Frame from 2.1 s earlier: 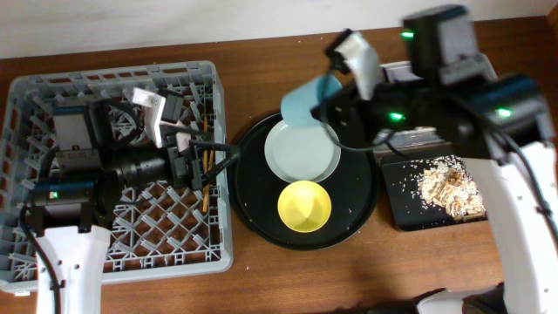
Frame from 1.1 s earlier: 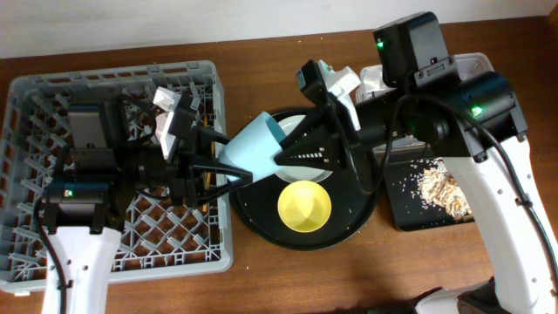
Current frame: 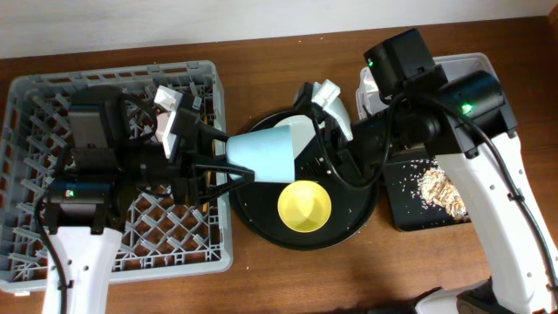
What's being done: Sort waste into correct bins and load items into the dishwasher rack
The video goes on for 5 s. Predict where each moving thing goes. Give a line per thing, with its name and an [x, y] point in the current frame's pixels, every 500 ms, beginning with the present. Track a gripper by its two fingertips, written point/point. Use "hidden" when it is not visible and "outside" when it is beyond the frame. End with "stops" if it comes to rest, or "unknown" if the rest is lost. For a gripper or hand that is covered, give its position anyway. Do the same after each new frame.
light blue cup: [262, 154] [244, 161] [211, 163] [179, 165] [172, 169] [176, 174] stops
robot's left gripper: [252, 150]/[251, 173] [214, 130]/[219, 146] [128, 170]/[154, 162] [150, 167]/[173, 160] [139, 170]/[178, 159] [129, 174]/[175, 161] [131, 186]/[176, 172] [131, 187]/[176, 173] [131, 188]/[177, 175] [235, 184]/[271, 195] [328, 209]/[350, 228]
robot's right gripper: [288, 175]/[288, 175] [299, 180]/[299, 179] [353, 151]/[353, 151] [355, 150]/[355, 150] [355, 150]/[355, 150] [297, 187]/[306, 180] [272, 223]/[282, 214] [271, 225]/[279, 218] [283, 224]/[291, 217] [391, 146]/[408, 147] [463, 150]/[506, 175]

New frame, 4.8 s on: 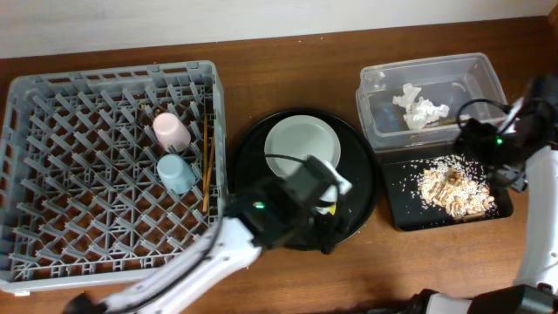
yellow bowl: [309, 204] [309, 204] [313, 194] [236, 69] [198, 55] [175, 81] [166, 92] [166, 92] [166, 92] hidden hidden
pale grey plate: [302, 149] [302, 149] [301, 147] [301, 147] [301, 147] [301, 147] [301, 147] [301, 147] [301, 147] [245, 104] [200, 69]
robot's left gripper: [311, 206]/[341, 231] [328, 211]/[341, 221] [333, 211]/[333, 211] [236, 40]/[236, 40] [182, 63]/[182, 63] [144, 78]/[139, 68] [115, 58]/[114, 32] [301, 155]/[327, 166] [329, 155]/[345, 165] [331, 161]/[331, 161] [197, 64]/[197, 64]

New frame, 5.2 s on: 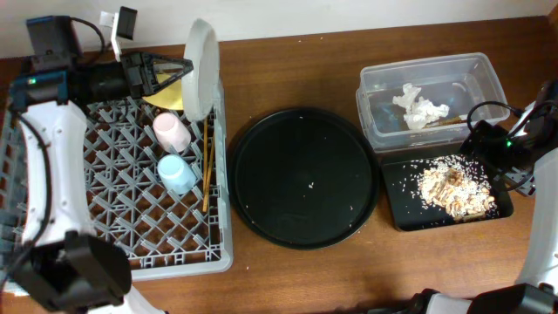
pale grey plate: [201, 70] [192, 79] [197, 82] [202, 102] [193, 100] [183, 98] stops
robot's left gripper: [193, 65]/[193, 65] [185, 70]/[185, 70] [192, 57]/[192, 57] [194, 81]/[194, 81] [157, 92]/[160, 72] [150, 100]/[192, 87] [156, 100]/[204, 92] stops
robot's right gripper: [463, 150]/[506, 175] [463, 150]/[506, 175] [463, 150]/[506, 175] [463, 150]/[506, 175] [463, 150]/[506, 175] [463, 150]/[506, 175] [419, 143]/[466, 156] [452, 164]/[522, 161] [394, 178]/[440, 176] [388, 184]/[434, 180] [388, 184]/[434, 180]

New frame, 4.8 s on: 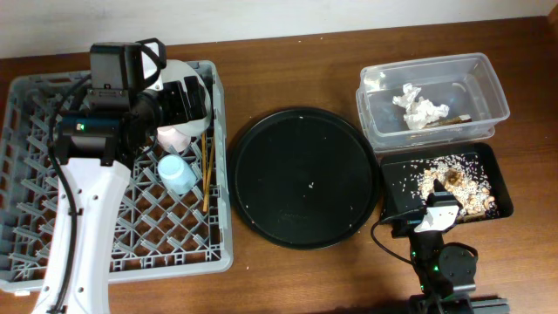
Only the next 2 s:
robot's left gripper: [156, 100]/[203, 92] [118, 194]/[172, 185] [111, 195]/[162, 191] [132, 208]/[179, 202] [132, 208]/[179, 202]

